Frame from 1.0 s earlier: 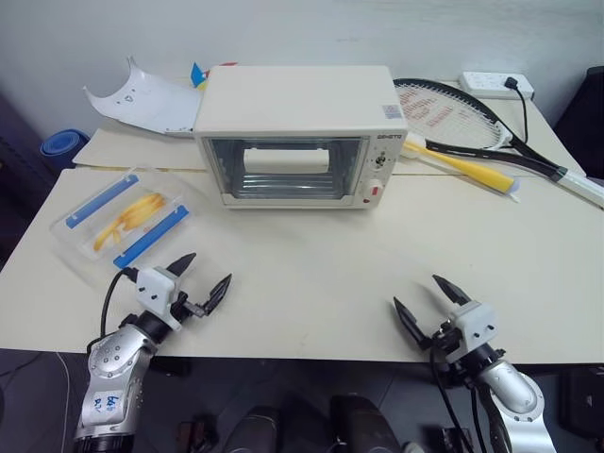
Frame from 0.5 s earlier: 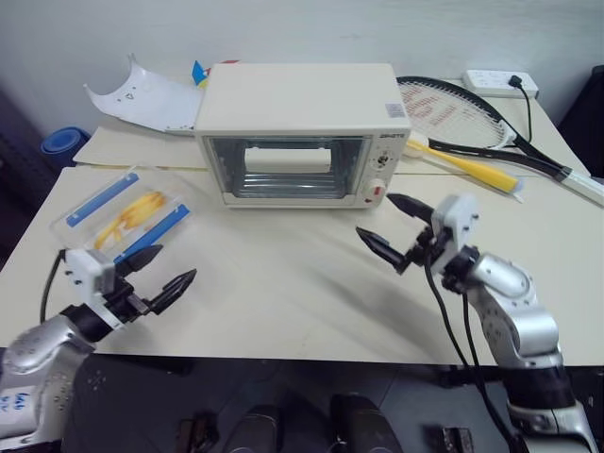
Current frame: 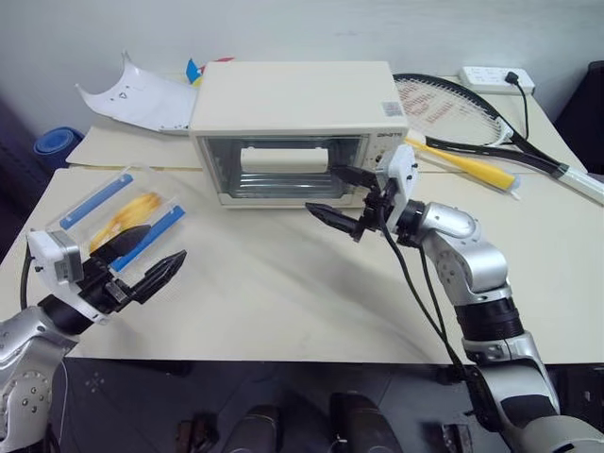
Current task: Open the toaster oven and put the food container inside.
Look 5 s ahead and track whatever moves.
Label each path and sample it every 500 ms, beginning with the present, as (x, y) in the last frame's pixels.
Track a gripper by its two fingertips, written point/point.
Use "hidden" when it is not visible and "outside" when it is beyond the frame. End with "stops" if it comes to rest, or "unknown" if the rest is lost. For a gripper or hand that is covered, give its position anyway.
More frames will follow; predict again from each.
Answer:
glass toaster oven door with white handle: (283, 170) (284, 203) (284, 203) (286, 231) (286, 240) (296, 240) (284, 240) (284, 240) (278, 241) (283, 240) (286, 240)
clear food container with blue clips and fries: (120, 224) (120, 224) (120, 224) (120, 224) (123, 222) (137, 216) (120, 224) (113, 226) (109, 247) (246, 210) (265, 211)
left gripper: (151, 226)/(186, 250) (157, 220)/(185, 238) (197, 160)/(200, 164) (227, 222)/(229, 226) (182, 253)/(186, 257) (39, 301)/(43, 306) (66, 236)/(70, 242) (80, 243)/(82, 247) (65, 249)/(67, 253) (192, 201)/(194, 205) (206, 222)/(208, 226)
right gripper: (329, 169)/(305, 205) (320, 217)/(303, 262) (321, 217)/(303, 263) (372, 247)/(351, 288) (392, 217)/(366, 257) (343, 215)/(325, 266) (344, 218)/(326, 268) (347, 221)/(327, 269) (353, 223)/(331, 270) (369, 234)/(347, 278) (353, 249)/(337, 280)

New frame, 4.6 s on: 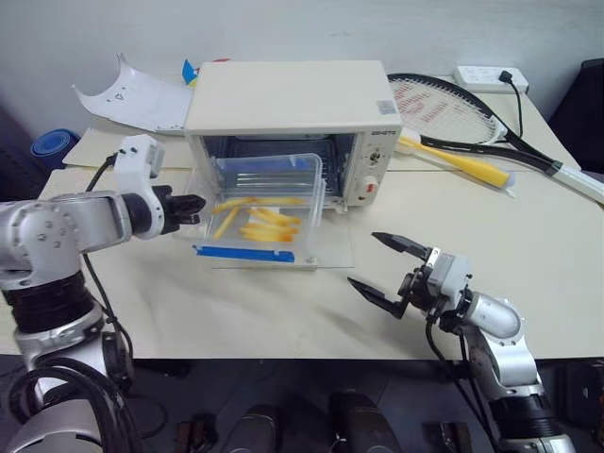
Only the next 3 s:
clear food container with blue clips and fries: (256, 208) (267, 212) (279, 216) (282, 210) (280, 193) (278, 175) (277, 168)
left gripper: (203, 198)/(205, 202) (207, 228)/(209, 231) (212, 257)/(213, 261) (221, 257)/(224, 265) (208, 255)/(215, 273) (195, 252)/(206, 280) (192, 255)/(205, 299)
right gripper: (371, 233)/(347, 277) (348, 254)/(335, 280) (326, 274)/(322, 284) (321, 267)/(321, 271) (342, 254)/(342, 258) (362, 240)/(362, 244) (361, 253)/(361, 257)

